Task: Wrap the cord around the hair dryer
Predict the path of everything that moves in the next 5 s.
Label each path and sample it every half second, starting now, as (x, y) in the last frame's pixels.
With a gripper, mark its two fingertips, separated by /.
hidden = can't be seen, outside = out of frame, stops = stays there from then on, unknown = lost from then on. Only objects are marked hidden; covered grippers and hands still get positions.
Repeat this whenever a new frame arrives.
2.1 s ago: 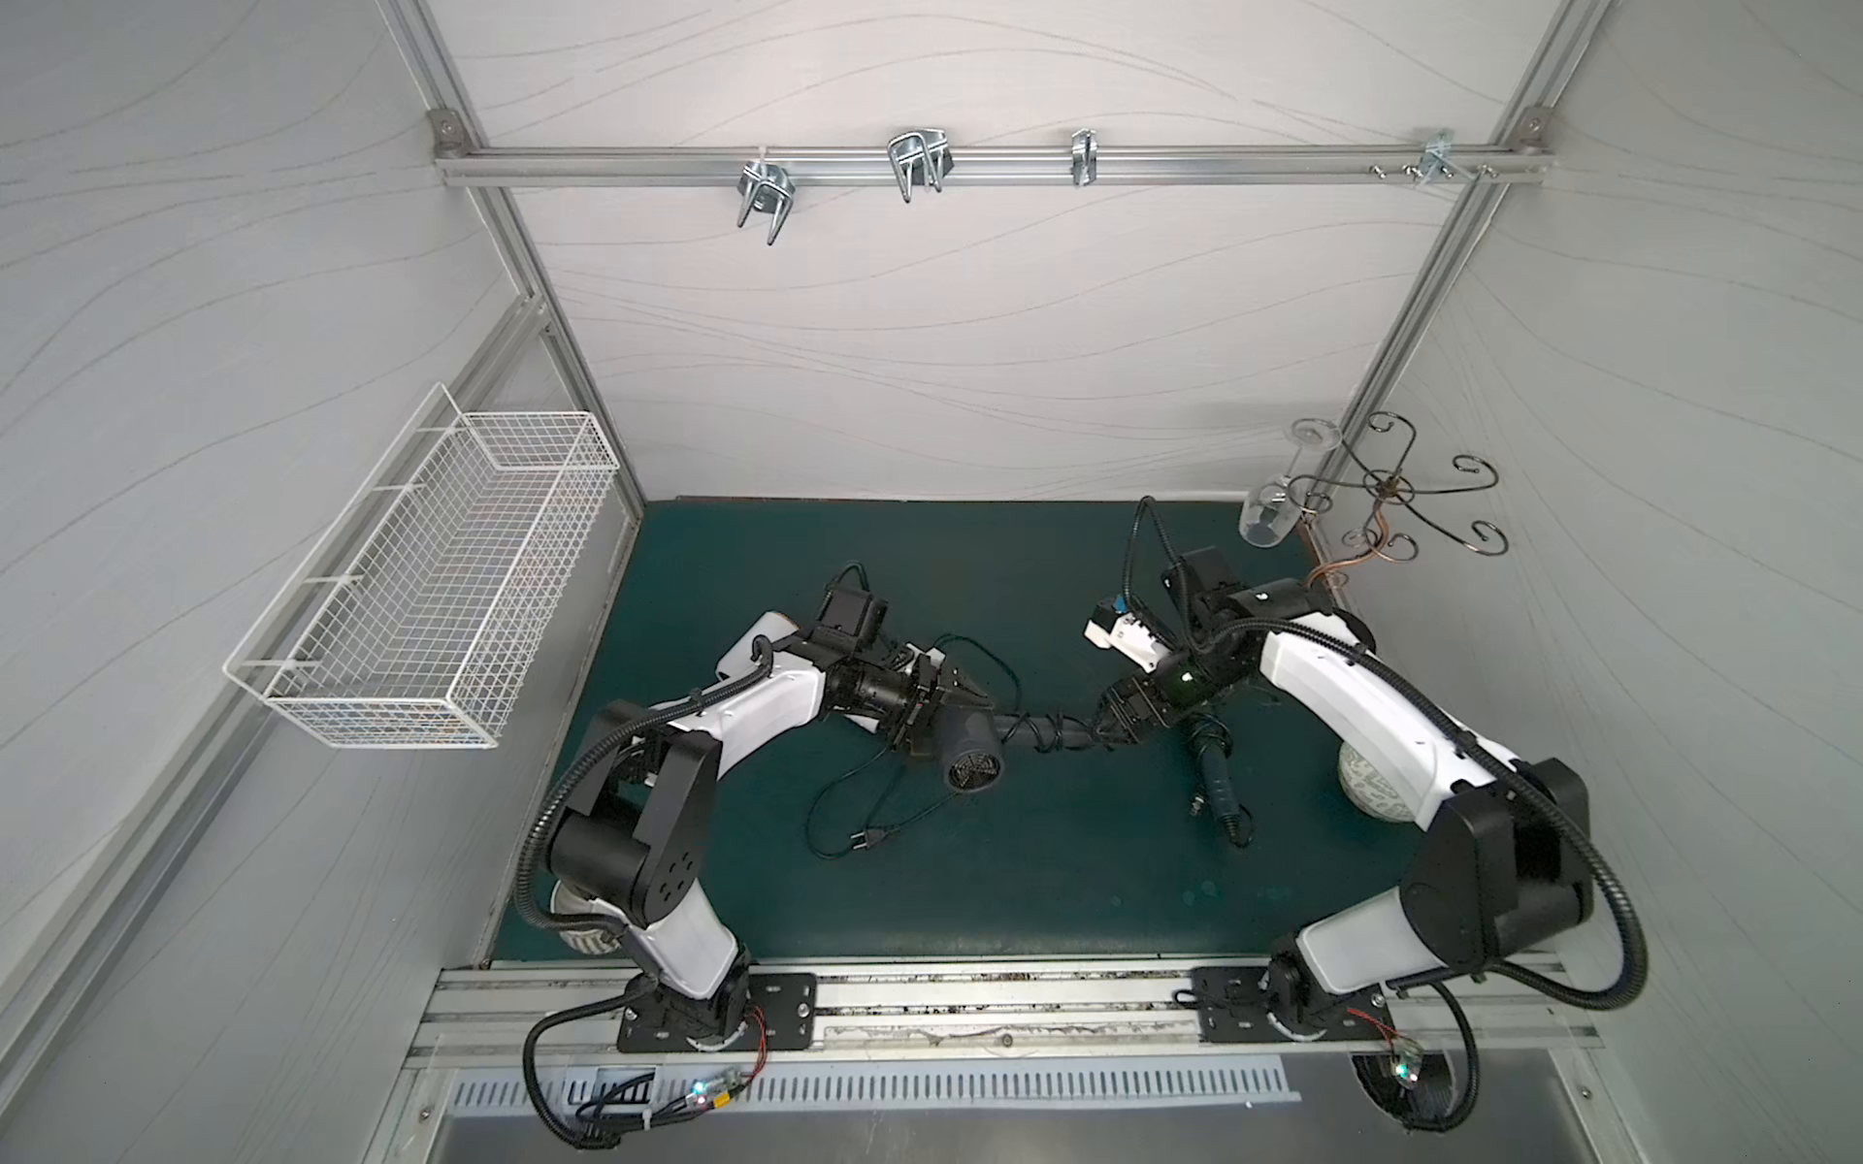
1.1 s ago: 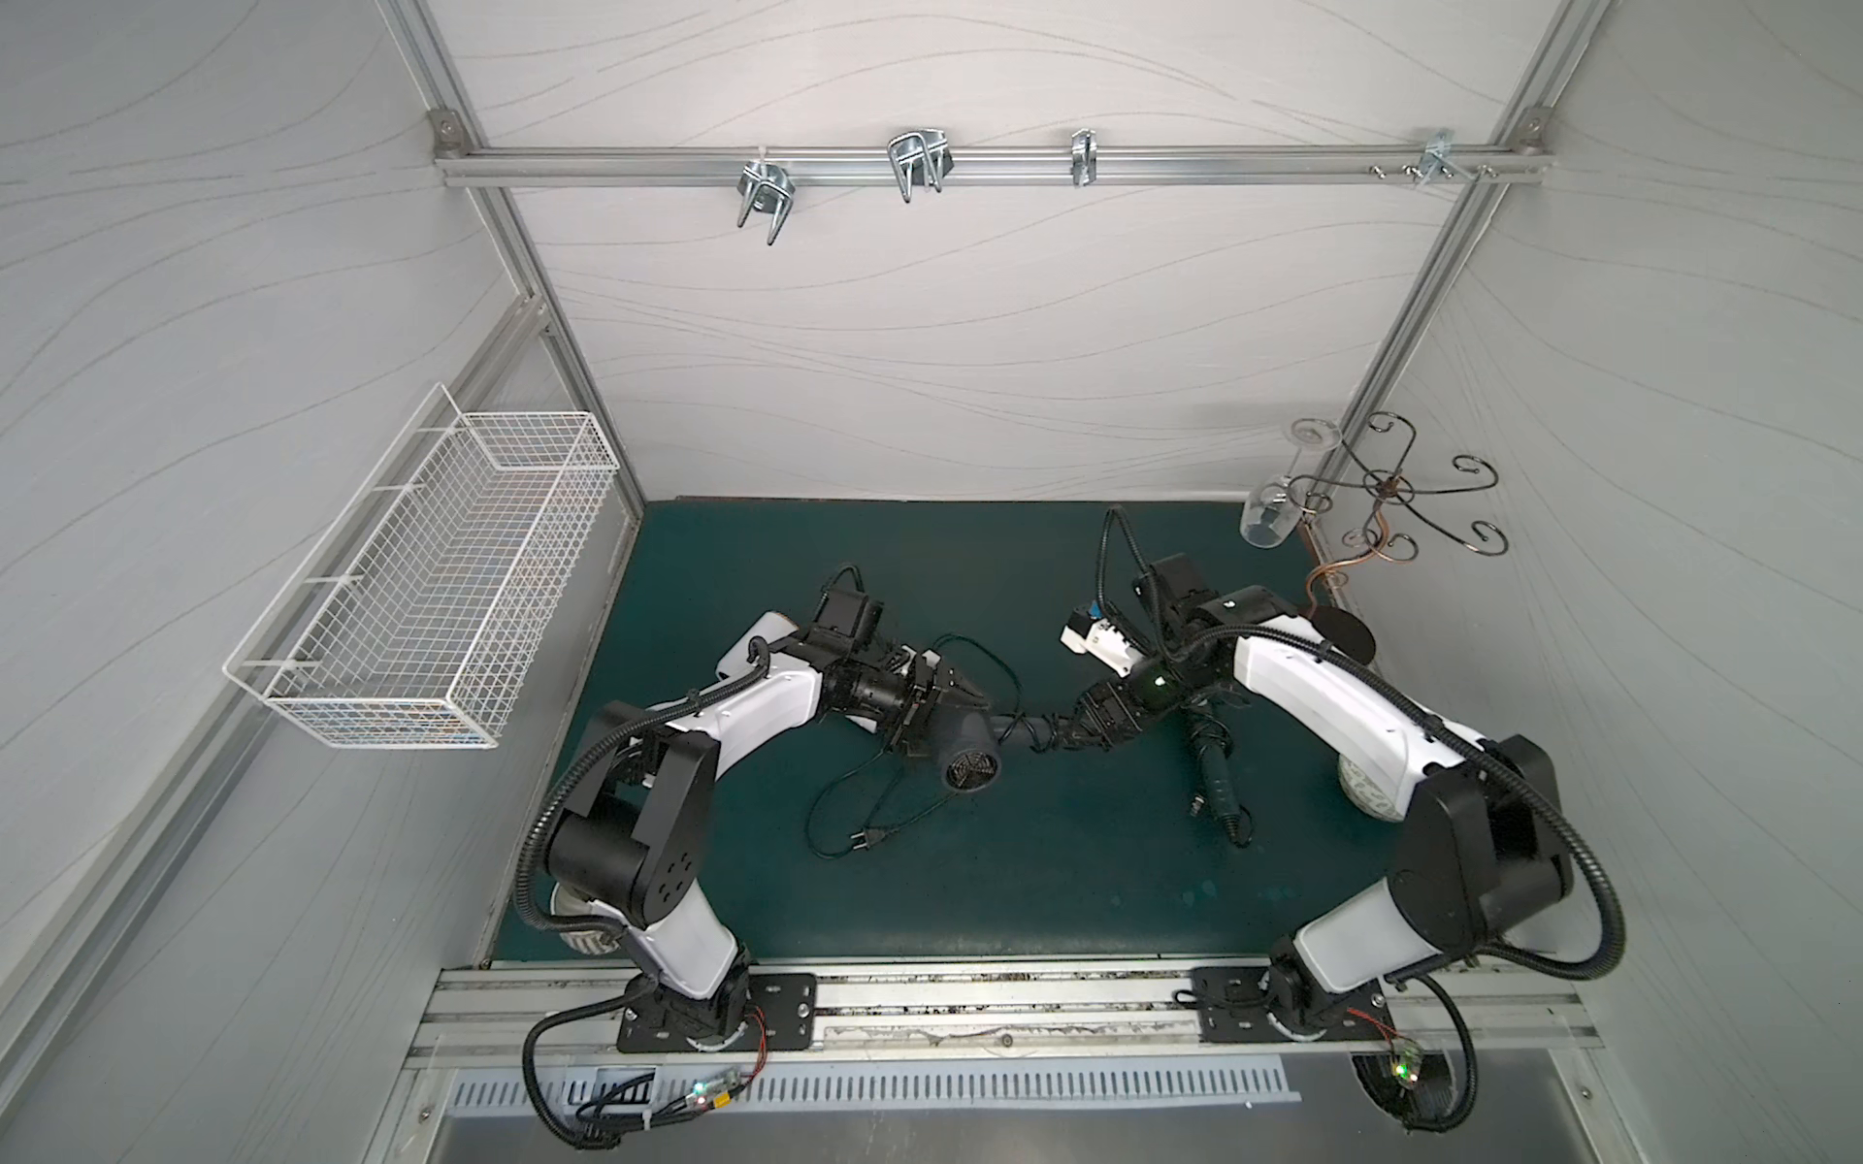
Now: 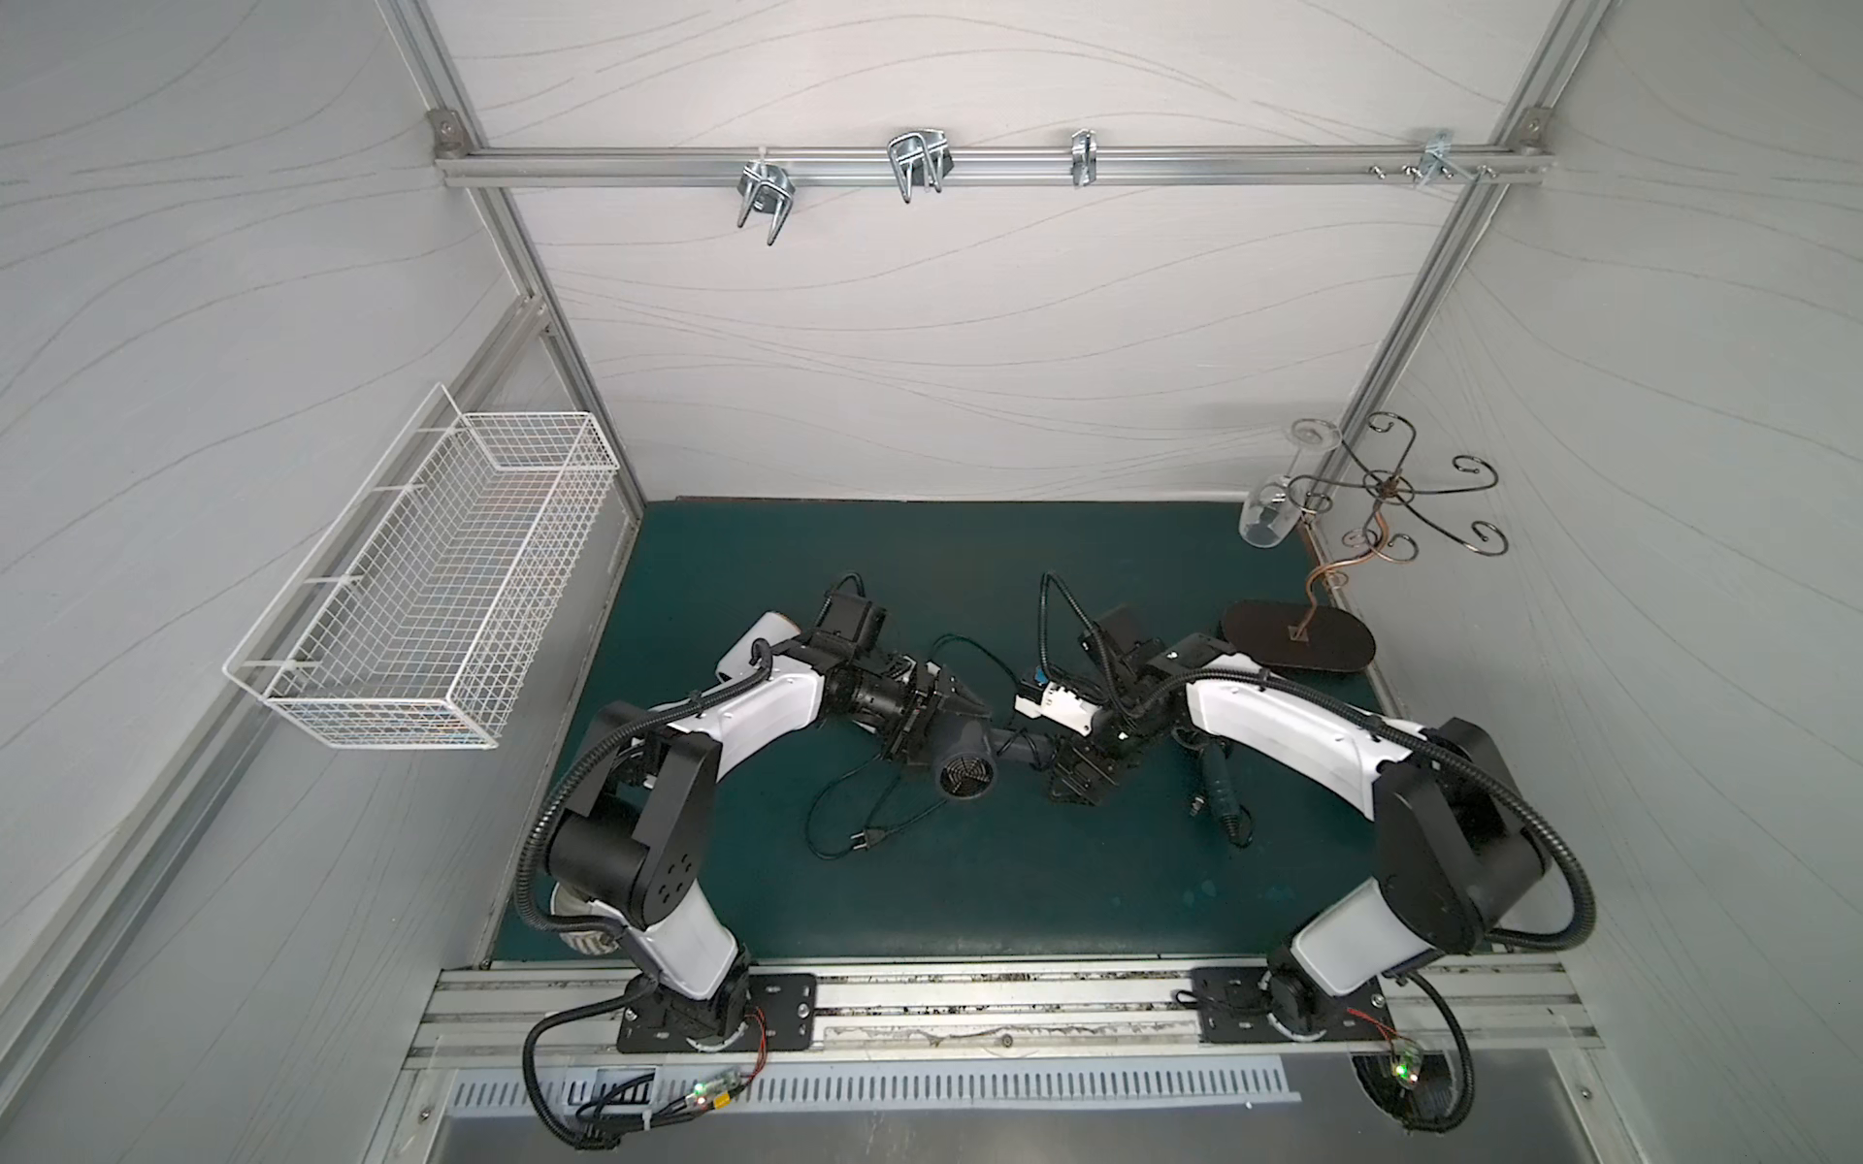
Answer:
dark grey hair dryer: (996, 754) (989, 747) (992, 738) (1055, 713) (1094, 706) (1099, 714) (1105, 722) stops
left gripper: (961, 739)/(975, 713) (959, 727)/(973, 700) (966, 713)/(981, 687) (952, 698)/(972, 649) (939, 695)/(965, 635) (938, 700)/(969, 642) (937, 703)/(969, 645) (937, 706)/(969, 648) (935, 707)/(965, 651) (925, 714)/(957, 659) (888, 727)/(926, 672)
right gripper: (1059, 800)/(1048, 754) (1051, 792)/(1046, 752) (1051, 783)/(1052, 747) (1099, 771)/(1105, 737) (1119, 769)/(1134, 740) (1111, 776)/(1133, 751) (1112, 779)/(1138, 761) (1105, 777)/(1138, 765) (1110, 768)/(1140, 751) (1075, 733)/(1095, 713) (1028, 690)/(1033, 666)

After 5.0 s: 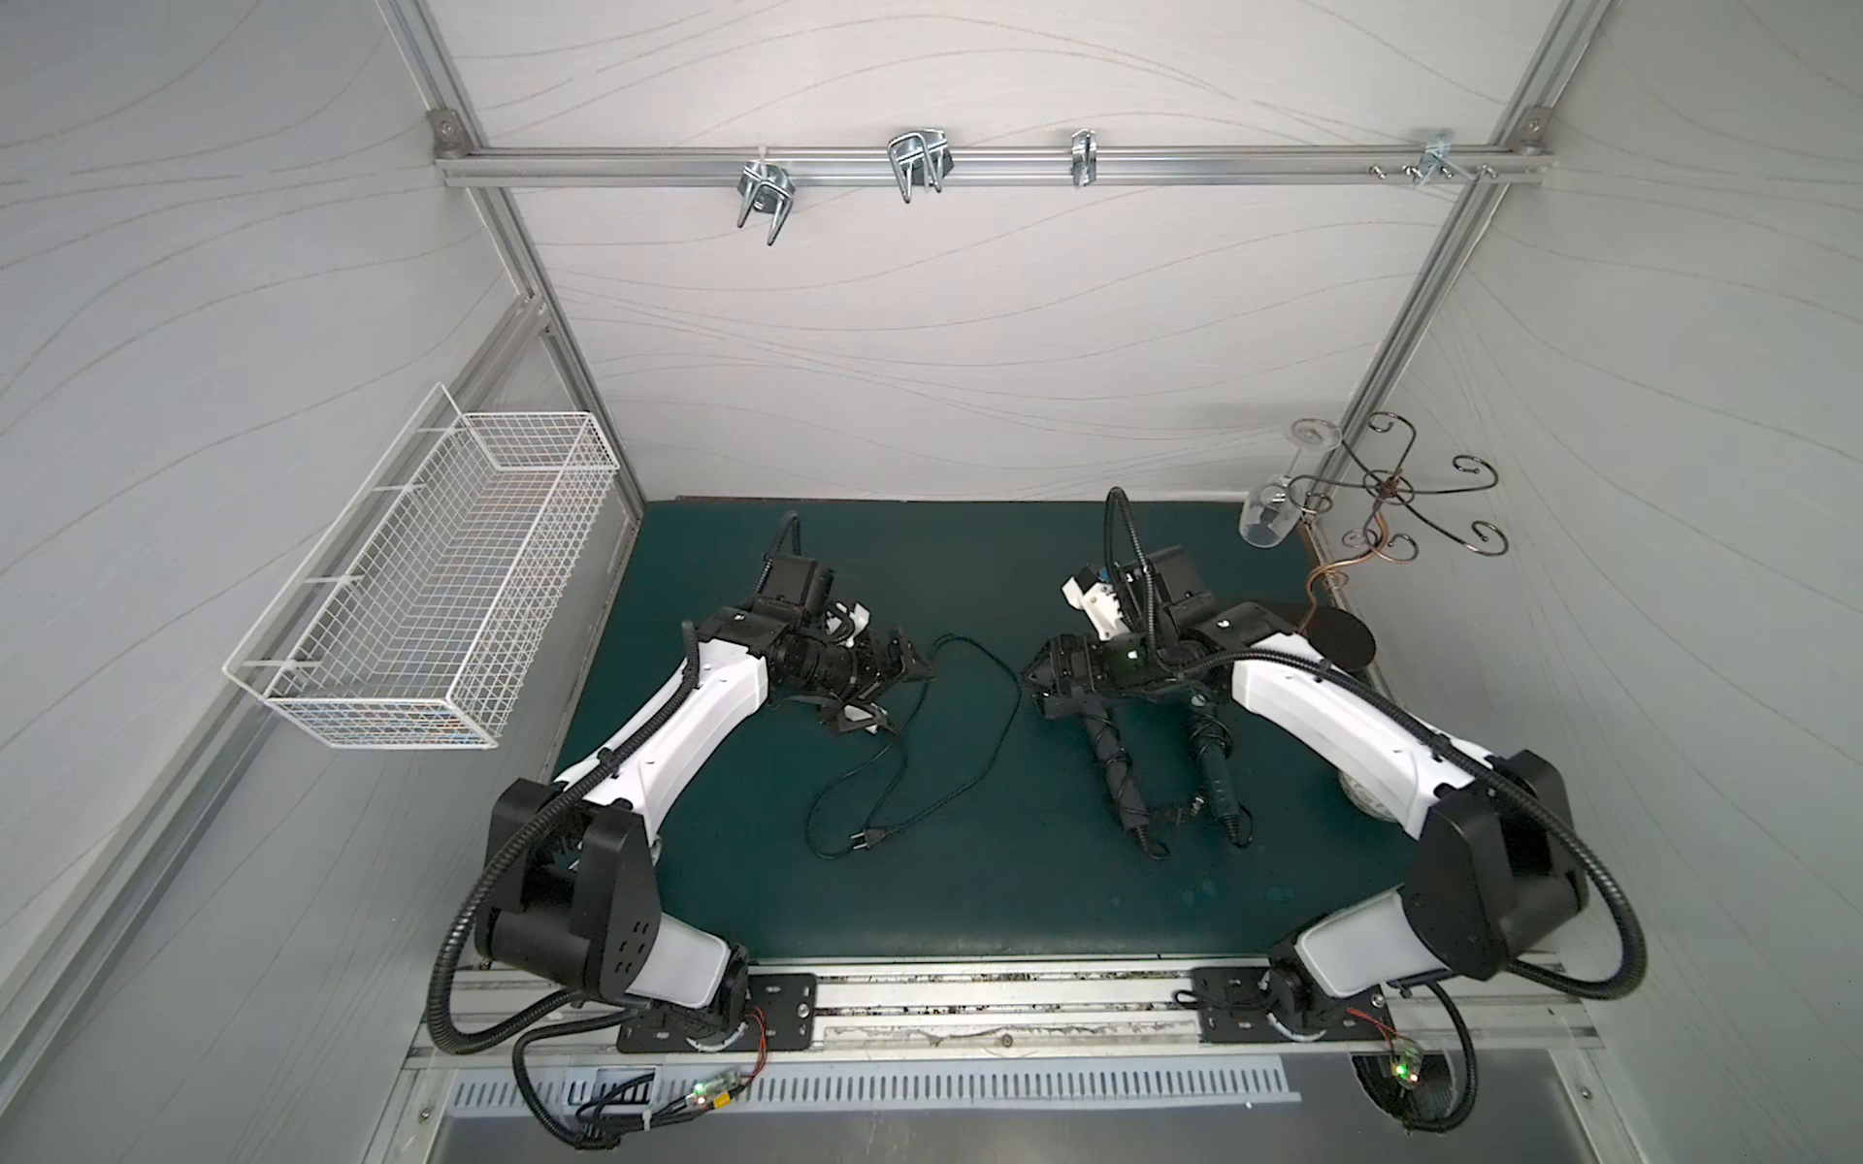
white hair dryer with black cord: (798, 675) (798, 675) (798, 675) (807, 672) (816, 669) (821, 662) (829, 632) (848, 604) (857, 624) (860, 645) (862, 658)
left gripper: (888, 727)/(926, 672) (833, 733)/(882, 681) (821, 719)/(873, 678) (825, 715)/(874, 680) (829, 710)/(875, 682) (833, 703)/(873, 683) (833, 692)/(871, 678) (841, 682)/(877, 672) (843, 702)/(878, 696) (847, 726)/(884, 722) (850, 723)/(888, 720)
right gripper: (1028, 690)/(1033, 666) (998, 646)/(1013, 629) (996, 649)/(1010, 629) (1000, 651)/(1013, 632) (1004, 653)/(1016, 635) (1007, 654)/(1018, 637) (1001, 646)/(1010, 631) (986, 626)/(997, 613) (974, 608)/(986, 596) stops

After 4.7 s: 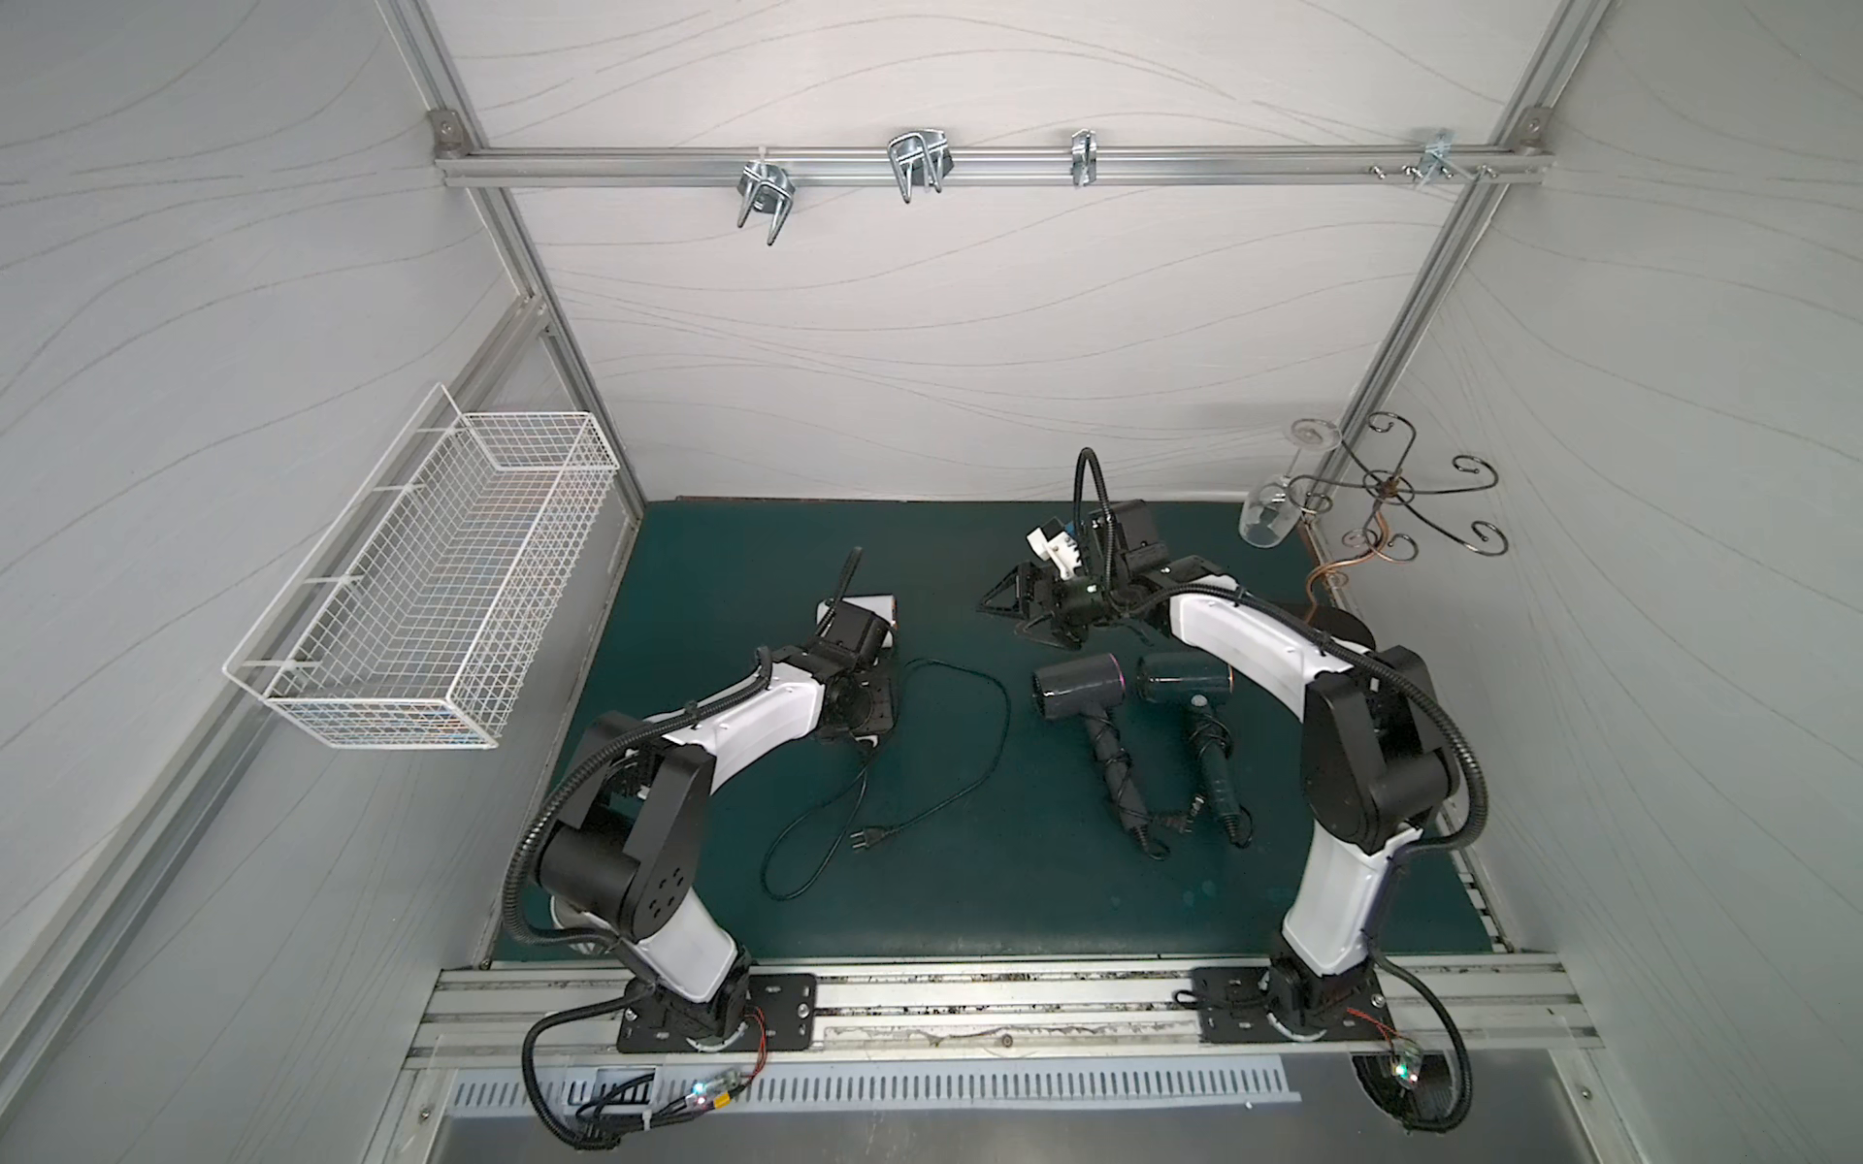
white hair dryer with black cord: (862, 649) (862, 663) (862, 666) (859, 672) (859, 601) (876, 573) (888, 570) (916, 552) (969, 512) (958, 556) (931, 597)
left gripper: (850, 733)/(888, 730) (850, 716)/(888, 713) (850, 716)/(885, 713) (844, 725)/(882, 722) (847, 687)/(885, 681) (861, 672)/(896, 666) (873, 672)/(908, 666) (872, 638)/(894, 628) (862, 565)/(856, 544) (894, 547)/(882, 538) (899, 550)/(888, 544)
right gripper: (978, 605)/(990, 597) (987, 611)/(998, 602) (993, 611)/(1004, 602) (993, 614)/(1004, 602) (962, 602)/(974, 592) (922, 594)/(934, 582) (899, 589)/(910, 576) (914, 568)/(924, 555) (969, 527)/(978, 515) (964, 573)/(969, 559) (937, 617)/(943, 599)

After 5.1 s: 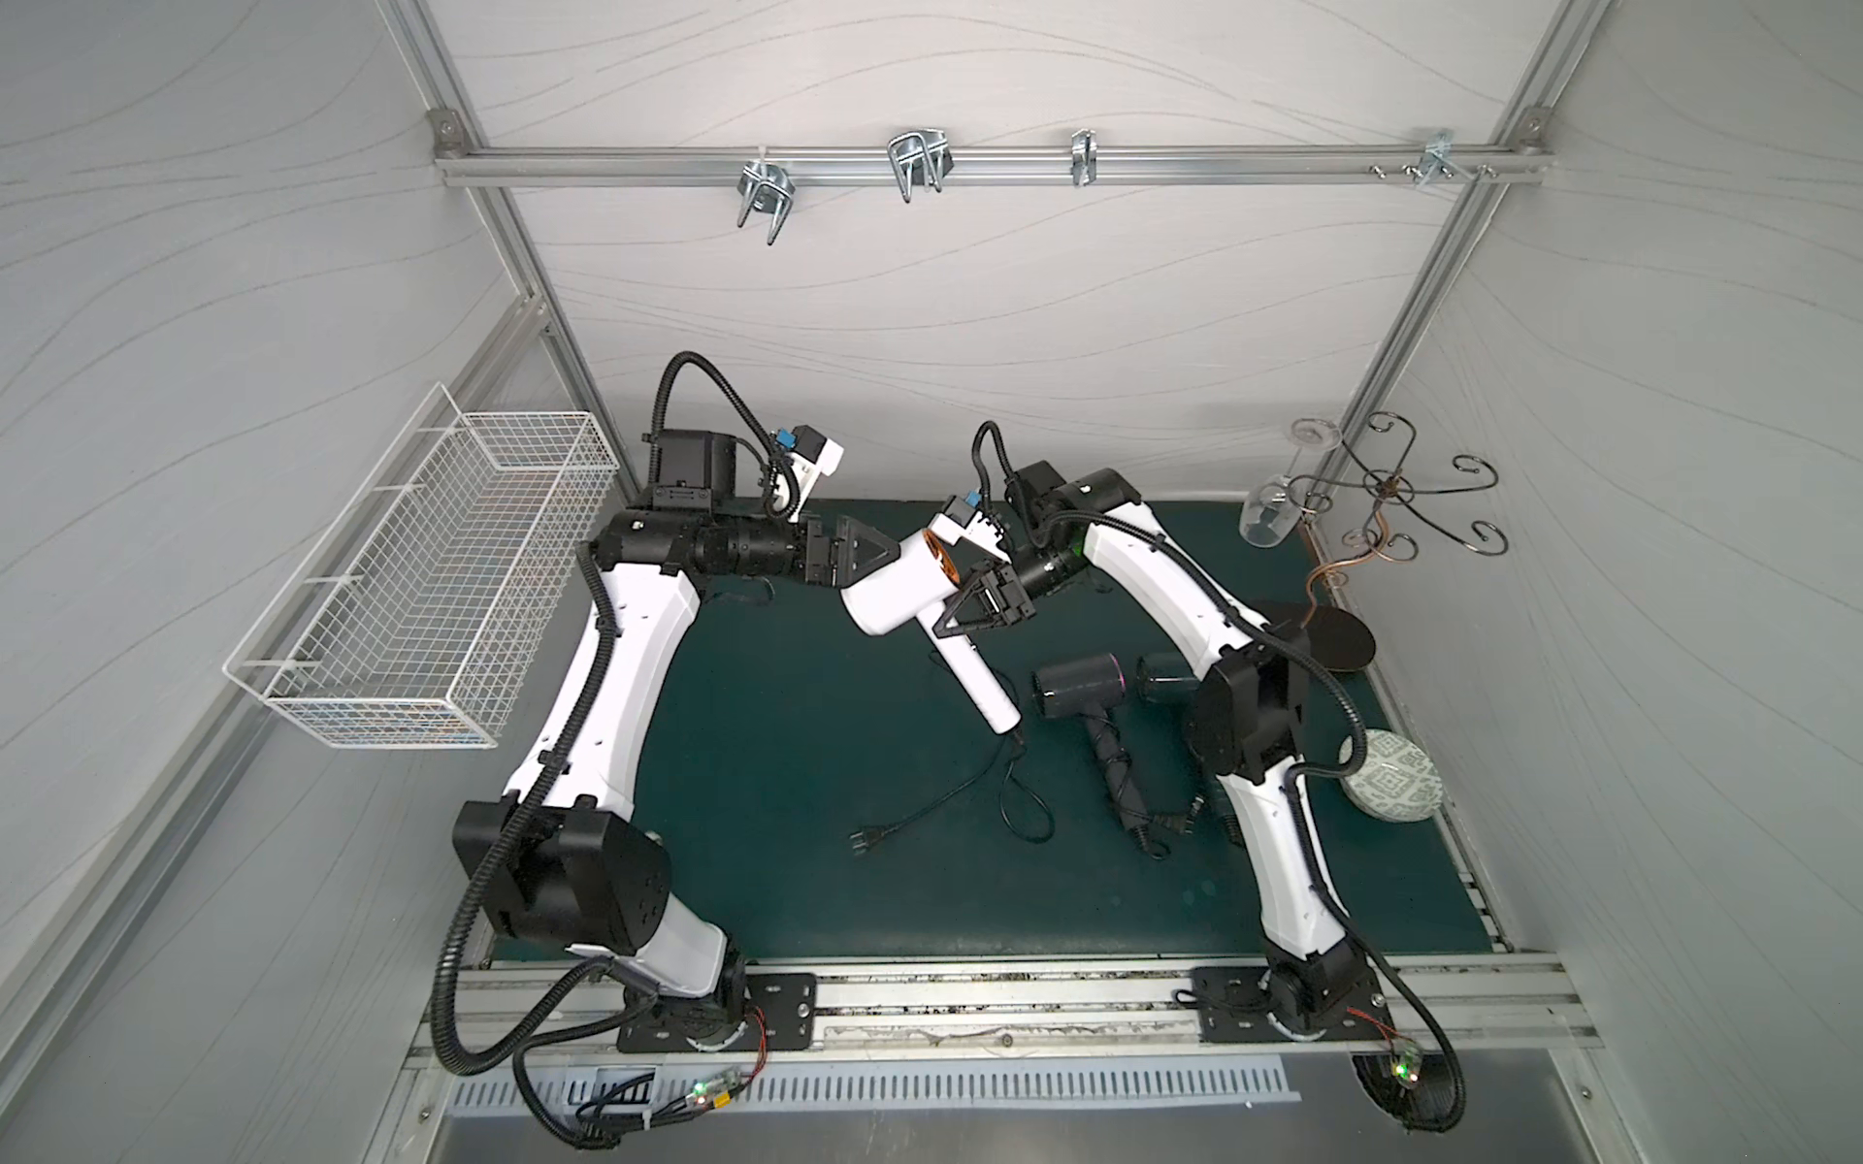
white hair dryer with black cord: (926, 611) (930, 639) (935, 650) (935, 663) (935, 677) (940, 683) (941, 686) (943, 682) (934, 694) (905, 701) (869, 656)
left gripper: (899, 550)/(888, 544) (922, 584)/(909, 576) (934, 603)/(919, 594) (936, 619)/(921, 610) (939, 640)/(925, 630) (952, 663)/(936, 652) (961, 686)/(943, 674) (961, 687)/(943, 676) (955, 692)/(937, 683) (931, 693)/(915, 688) (895, 644)/(881, 647)
right gripper: (931, 631)/(937, 614) (938, 654)/(944, 637) (944, 664)/(950, 647) (945, 677)/(950, 660) (948, 692)/(954, 675) (957, 699)/(963, 682) (963, 702)/(968, 684) (963, 691)/(965, 674) (969, 660)/(973, 645) (992, 627)/(1001, 616) (1005, 625)/(1013, 613)

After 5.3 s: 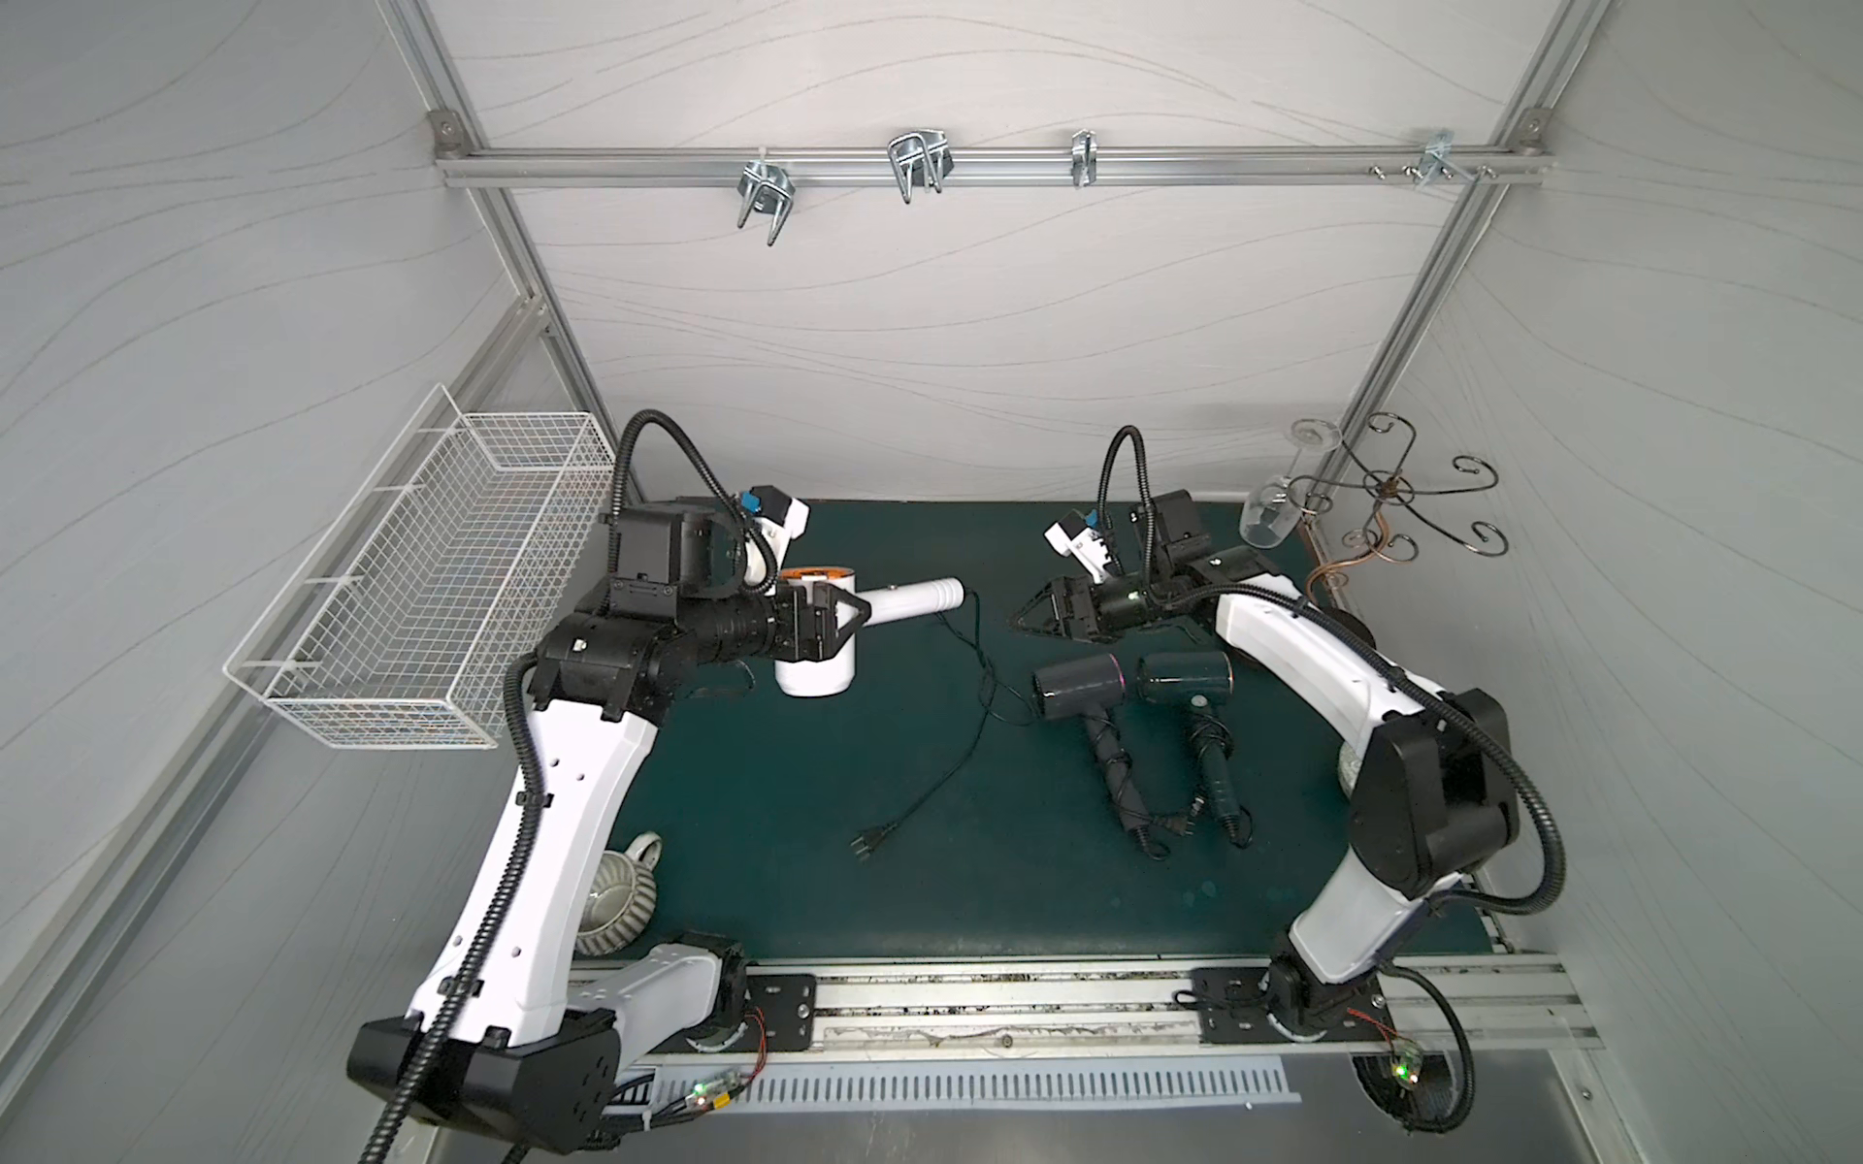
white hair dryer with black cord: (844, 626) (824, 553) (806, 512) (808, 503) (814, 480) (805, 482) (786, 489) (780, 528) (805, 563) (858, 614) (864, 631)
left gripper: (870, 611)/(859, 620) (850, 535)/(838, 550) (833, 492)/(821, 509) (835, 481)/(823, 498) (844, 460)/(829, 478) (837, 464)/(822, 482) (815, 471)/(801, 489) (805, 509)/(792, 524) (827, 542)/(817, 555) (870, 596)/(860, 603) (879, 617)/(867, 624)
right gripper: (1013, 623)/(1022, 611) (1007, 658)/(1019, 646) (975, 663)/(987, 649) (969, 667)/(987, 659) (971, 669)/(987, 663) (980, 671)/(992, 665) (993, 681)/(1001, 675) (1018, 650)/(1026, 644) (1016, 620)/(1025, 615) (1004, 568)/(1013, 563) (1003, 546)/(1012, 540)

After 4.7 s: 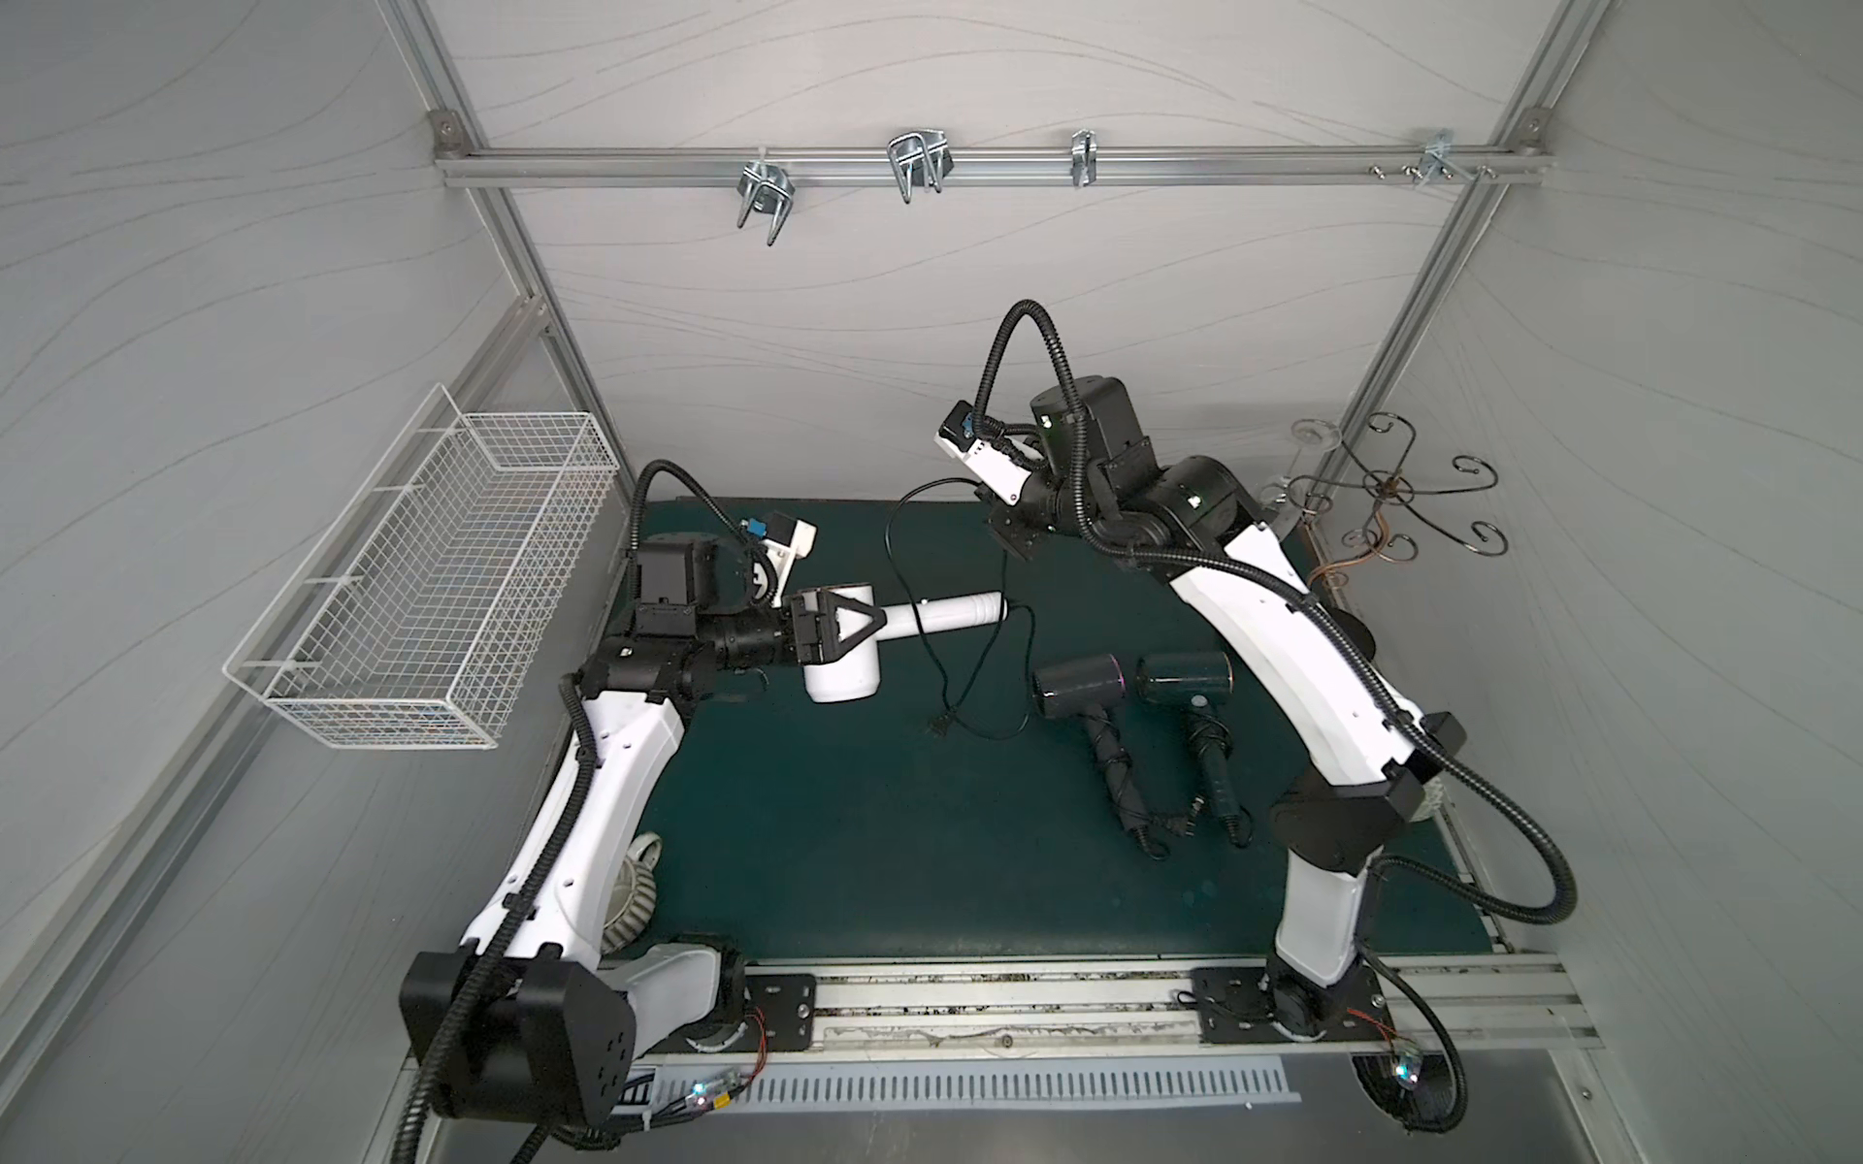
white hair dryer with black cord: (876, 634) (858, 630) (891, 684) (914, 700) (932, 651) (908, 565) (865, 485) (834, 489) (806, 502) (821, 543) (837, 581)
left gripper: (885, 617)/(873, 623) (876, 617)/(864, 625) (910, 672)/(896, 677) (927, 688)/(912, 691) (933, 648)/(918, 651) (905, 560)/(891, 571) (853, 480)/(842, 494) (825, 479)/(815, 493) (802, 487)/(793, 502) (825, 527)/(815, 538) (849, 563)/(837, 572)
right gripper: (1001, 547)/(1010, 541) (1004, 545)/(1012, 539) (1013, 514)/(1022, 508) (997, 506)/(1005, 500) (983, 498)/(992, 492) (1005, 548)/(1011, 540) (994, 586)/(1002, 577) (965, 597)/(974, 588) (940, 602)/(949, 594) (934, 560)/(943, 551) (928, 519)/(936, 510)

